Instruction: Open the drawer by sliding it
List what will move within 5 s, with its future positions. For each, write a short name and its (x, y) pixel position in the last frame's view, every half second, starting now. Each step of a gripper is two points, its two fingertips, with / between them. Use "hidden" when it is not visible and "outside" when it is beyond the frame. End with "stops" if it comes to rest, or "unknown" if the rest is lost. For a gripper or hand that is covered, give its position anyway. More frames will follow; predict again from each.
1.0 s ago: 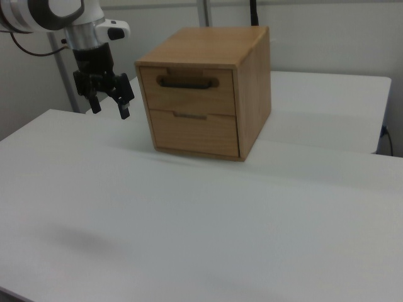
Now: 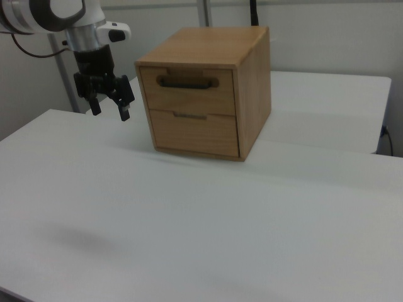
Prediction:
wooden drawer with black handle: (199, 78) (199, 78) (199, 78) (199, 78) (199, 78) (197, 81) (193, 85) (182, 99) (174, 108) stops
gripper: (126, 120)/(99, 115) (138, 113)/(122, 98) (165, 101)/(168, 75) (180, 103)/(184, 80) (188, 97)/(191, 81) (194, 90)/(195, 86) (185, 99)/(185, 95) (169, 115)/(170, 111) (153, 131)/(154, 125) (128, 129)/(123, 102) (107, 117)/(86, 104)

